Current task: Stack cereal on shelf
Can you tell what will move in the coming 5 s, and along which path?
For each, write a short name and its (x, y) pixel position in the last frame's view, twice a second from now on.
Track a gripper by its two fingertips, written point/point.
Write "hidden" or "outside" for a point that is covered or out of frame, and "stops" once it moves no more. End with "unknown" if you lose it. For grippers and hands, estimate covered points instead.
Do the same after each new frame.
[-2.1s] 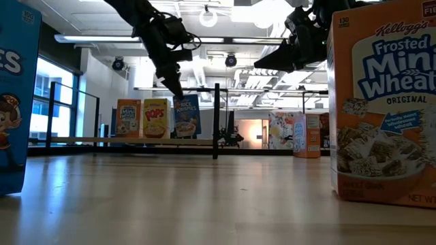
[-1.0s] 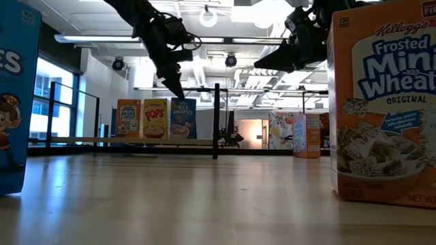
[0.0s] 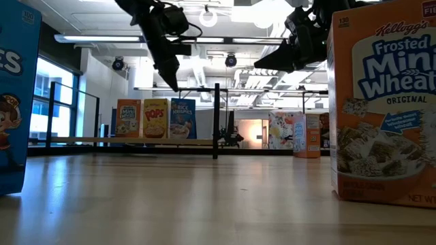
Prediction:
robot's left gripper: (176, 92)/(176, 92) (168, 96)/(168, 96) (171, 100)/(171, 100) (172, 92)/(172, 92) (174, 112)/(174, 112) (176, 113)/(176, 113) (181, 109)/(181, 109) (174, 83)/(174, 83) (164, 83)/(164, 83) stops
robot's right gripper: (254, 76)/(254, 76) (254, 76)/(254, 76) (254, 76)/(254, 76) (254, 76)/(254, 76) (254, 77)/(254, 77) (254, 76)/(254, 76) (254, 76)/(254, 76) (252, 72)/(252, 74) (347, 37)/(336, 66) outside outside

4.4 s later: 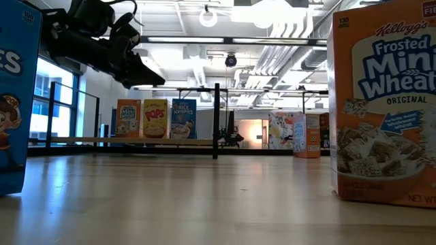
yellow Corn Pops box: hidden hidden hidden hidden (258, 32) (214, 73) (173, 111) (163, 127) (159, 129) stops
robot's left gripper: (165, 82)/(165, 82) (165, 81)/(165, 81) (165, 80)/(165, 80) (165, 80)/(165, 80) (165, 78)/(165, 78) (162, 84)/(162, 84) (154, 85)/(154, 85) (153, 85)/(153, 85) (152, 85)/(152, 85) (156, 71)/(155, 69) (154, 81)/(154, 68)
robot's right gripper: outside outside outside outside (344, 5)/(340, 21) (217, 81)/(217, 86) (180, 113)/(182, 115) (163, 122)/(168, 125) (187, 77)/(188, 82) (216, 76)/(216, 76) (243, 67)/(242, 68)

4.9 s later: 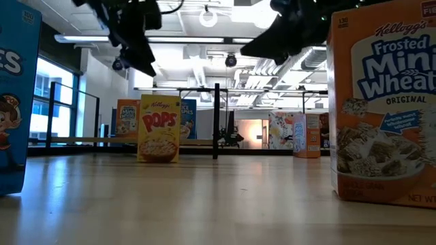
yellow Corn Pops box: (159, 129) (159, 129) (159, 129) (158, 127) (153, 95) (150, 100) (152, 100) (148, 109) (145, 115) stops
robot's left gripper: (154, 76)/(153, 63) (160, 101)/(159, 91) (160, 109)/(157, 103) (158, 106)/(154, 103) (153, 79)/(149, 77) (148, 85)/(146, 85) (151, 84)/(152, 84) (144, 95)/(143, 95) (147, 97)/(144, 99) (150, 73)/(150, 75) (138, 84)/(138, 84)
robot's right gripper: (240, 63)/(240, 64) (244, 69)/(244, 70) (243, 66)/(243, 67) (244, 67)/(244, 68) (244, 67)/(244, 68) (245, 67)/(244, 68) (245, 67)/(244, 68) (245, 67)/(244, 68) (245, 67)/(244, 68) (246, 70)/(245, 71) (247, 74)/(247, 75)

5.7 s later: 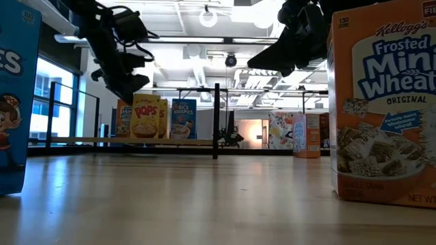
blue Rice Krispies box: hidden hidden hidden hidden hidden hidden hidden hidden (298, 104) (240, 111) (199, 117)
robot's left gripper: (132, 105)/(132, 105) (138, 106)/(138, 106) (140, 94)/(140, 94) (152, 74)/(152, 74) (152, 76)/(152, 76) (152, 76)/(152, 76) (152, 77)/(152, 77) (149, 85)/(149, 85) (151, 80)/(151, 80) stops
robot's right gripper: (247, 76)/(247, 77) (247, 76)/(247, 77) (248, 73)/(247, 74) (335, 77)/(333, 83) (367, 108)/(369, 109) (367, 123)/(368, 124) (357, 130)/(359, 132) (345, 121)/(348, 124) (307, 80)/(310, 87) (233, 86)/(236, 93) (198, 115)/(201, 117)

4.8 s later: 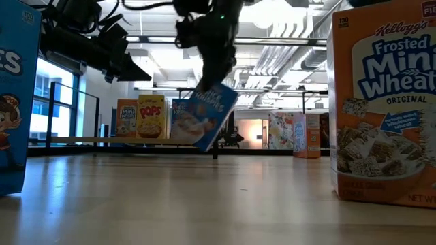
blue Rice Krispies box: (204, 115) (190, 121) (177, 126) (168, 129) (168, 129) (168, 129) (167, 123) (166, 118) (166, 112) (178, 101) (182, 109)
robot's left gripper: (151, 79)/(151, 79) (152, 79)/(152, 79) (152, 79)/(152, 79) (153, 75)/(153, 75) (152, 71)/(148, 65) (167, 97)/(160, 88) (169, 112)/(162, 108) (173, 111)/(166, 107) (170, 95)/(164, 91) (182, 89)/(179, 87) (184, 98)/(183, 98)
robot's right gripper: (205, 103)/(208, 107) (185, 116)/(189, 118) (192, 87)/(194, 90) (207, 82)/(207, 83) (238, 85)/(238, 85) (239, 86)/(239, 86) (240, 88)/(240, 88) stops

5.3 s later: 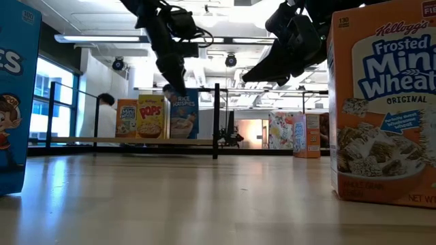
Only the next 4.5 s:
robot's left gripper: (185, 97)/(184, 97) (182, 97)/(182, 98) (181, 98)/(180, 99) (186, 82)/(185, 83) (172, 95)/(172, 95) (172, 106)/(172, 106) (177, 111)/(177, 111) (165, 112)/(165, 112) (169, 114)/(169, 114) (171, 88)/(171, 88)
robot's right gripper: (242, 91)/(242, 91) (242, 91)/(242, 91) (242, 91)/(242, 91) (242, 91)/(242, 91) (242, 93)/(242, 93) (242, 91)/(242, 91) (242, 91)/(242, 91) (242, 91)/(242, 91) (242, 91)/(242, 91) (277, 93)/(277, 93)

